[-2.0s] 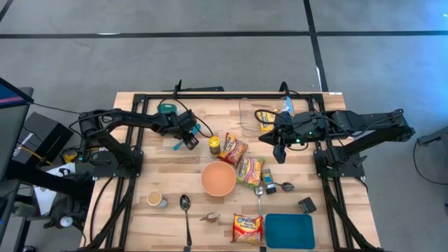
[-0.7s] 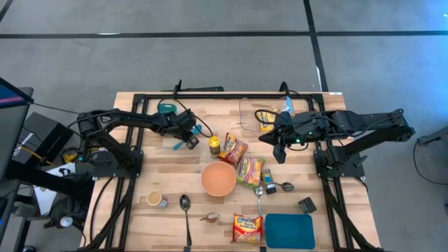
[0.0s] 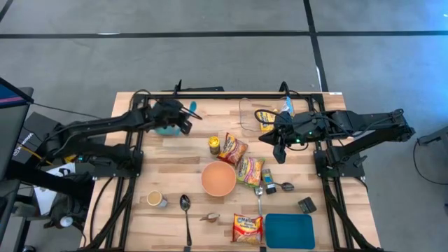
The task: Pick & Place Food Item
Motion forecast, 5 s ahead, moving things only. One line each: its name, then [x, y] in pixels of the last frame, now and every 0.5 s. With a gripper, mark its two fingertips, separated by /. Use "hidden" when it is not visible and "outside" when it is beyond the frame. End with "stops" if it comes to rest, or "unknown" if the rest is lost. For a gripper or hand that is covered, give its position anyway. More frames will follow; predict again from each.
teal plastic spoon: [186, 117] [175, 104] [170, 102] [169, 108] [169, 115] stops
robot's left gripper: [187, 114]/[188, 115] [173, 101]/[174, 102] [169, 101]/[170, 101] [168, 111]/[169, 112] [168, 114]/[170, 115] [168, 114]/[170, 116] [167, 114]/[170, 116] [167, 114]/[171, 116] [168, 109]/[171, 110] [176, 111]/[178, 112] [186, 122]/[187, 124]

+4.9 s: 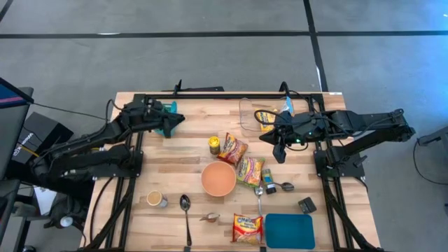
robot's left gripper: [184, 117]/[185, 119] [190, 142]/[190, 145] [187, 164]/[186, 166] [189, 158]/[188, 161] [189, 138]/[190, 141] stops
robot's right gripper: [260, 138]/[260, 138] [260, 138]/[260, 138] [260, 138]/[260, 138] [260, 138]/[260, 138] [260, 138]/[260, 138] [262, 138]/[262, 138] [272, 140]/[272, 140] [283, 150]/[283, 150] [278, 156]/[278, 156] [264, 165]/[264, 165] [252, 181]/[252, 181]

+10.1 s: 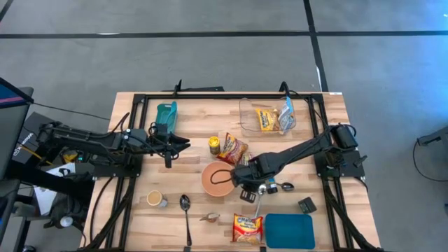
robot's right gripper: [247, 186]/[249, 182] [245, 188]/[246, 183] [253, 191]/[254, 186] [253, 185]/[254, 180] [252, 186]/[255, 175] [255, 185]/[257, 175] [254, 185]/[256, 177] [256, 183]/[257, 177] [256, 179]/[256, 179] [254, 179]/[254, 179] [251, 179]/[251, 179]

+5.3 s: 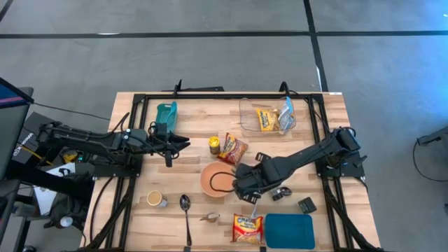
green and pink noodle packet: [253, 171] [251, 165] [240, 141] [248, 126] [255, 111] [262, 98] [264, 101] [265, 107] [268, 113] stops
robot's right gripper: [250, 177]/[250, 177] [253, 164]/[253, 164] [243, 141]/[243, 141] [245, 114]/[245, 114] [257, 98]/[257, 98] [263, 89]/[263, 89] [263, 89]/[263, 89] [264, 95]/[264, 95] [270, 101]/[270, 101] [274, 105]/[274, 105] [274, 108]/[274, 108]

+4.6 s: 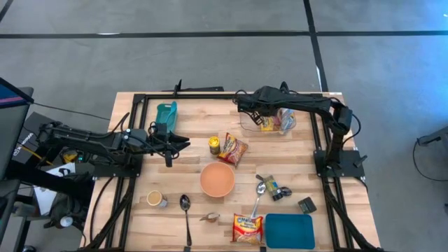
robot's right gripper: [273, 105]/[273, 105] [274, 108]/[274, 108] [273, 109]/[276, 106] [274, 108]/[279, 103] [276, 105]/[282, 101] [268, 110]/[270, 108] [237, 135]/[237, 135] [236, 138]/[236, 138] [238, 151]/[238, 151] [242, 174]/[242, 174] [254, 181]/[254, 181]

